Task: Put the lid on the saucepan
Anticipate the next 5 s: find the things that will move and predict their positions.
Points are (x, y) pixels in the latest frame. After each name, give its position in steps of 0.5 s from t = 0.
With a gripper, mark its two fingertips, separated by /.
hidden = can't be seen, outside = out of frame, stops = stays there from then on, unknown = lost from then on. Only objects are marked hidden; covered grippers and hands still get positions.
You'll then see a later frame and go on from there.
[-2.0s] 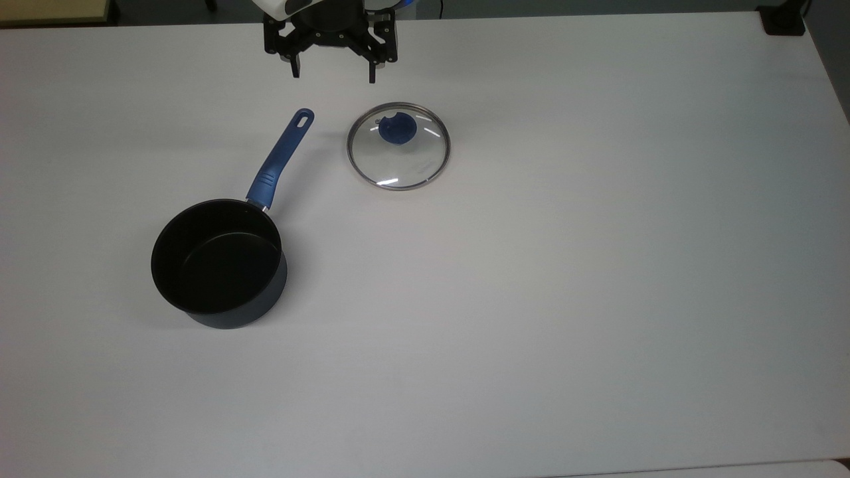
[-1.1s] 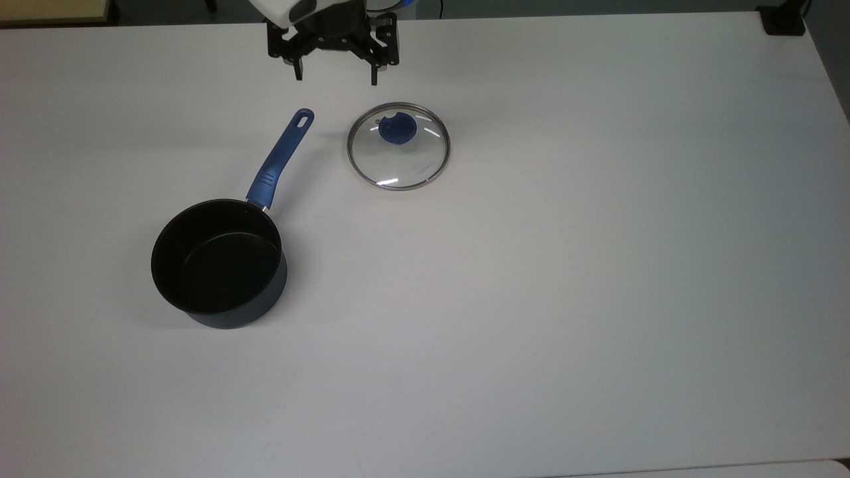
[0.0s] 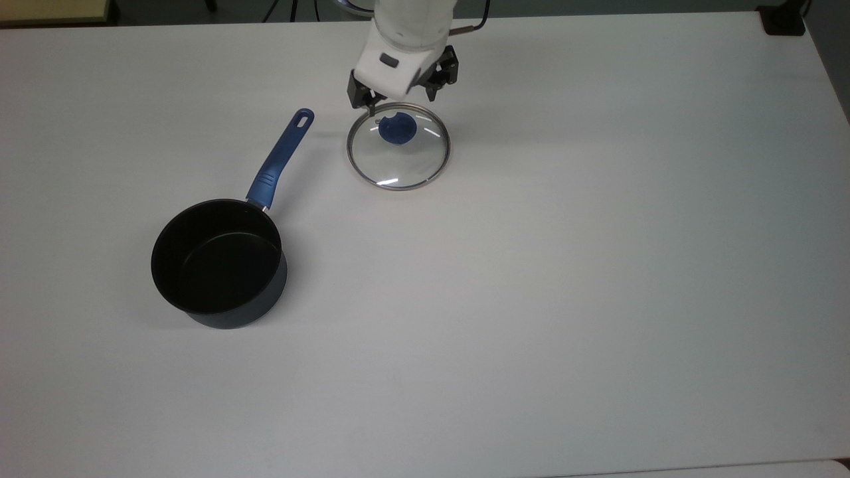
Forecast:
gripper: (374, 110)/(429, 96) (384, 126)/(435, 110) (384, 141)/(432, 123) (377, 142)/(424, 122) (372, 134)/(419, 115) (374, 127)/(419, 108) (376, 134)/(420, 115) (379, 137)/(419, 120) (381, 136)/(417, 123) (382, 136)/(416, 124) (381, 128)/(418, 116)

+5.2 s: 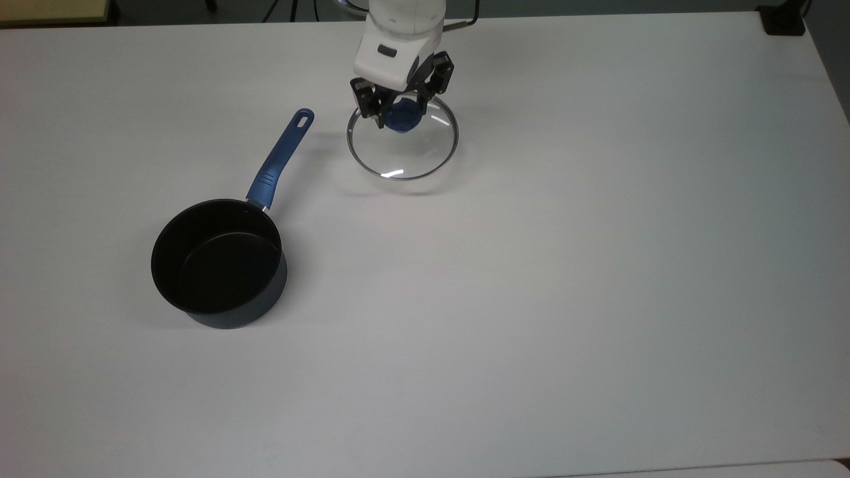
glass lid with blue knob: (402, 134) (406, 125) (381, 132) (321, 162) (269, 197) (243, 213) (230, 233) (221, 247) stops
gripper: (383, 122)/(420, 110) (386, 110)/(427, 98) (357, 112)/(401, 102) (288, 144)/(335, 138) (239, 178)/(286, 176) (214, 185)/(261, 185) (209, 209)/(256, 215) (196, 218)/(241, 230) (192, 225)/(236, 238) stops

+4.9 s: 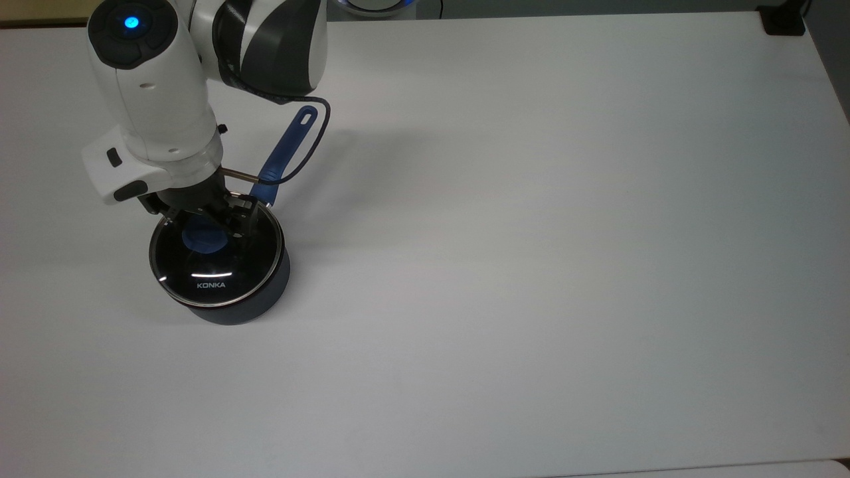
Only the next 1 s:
gripper: (189, 228)/(234, 239) (194, 225)/(252, 240) (195, 206)/(261, 222)

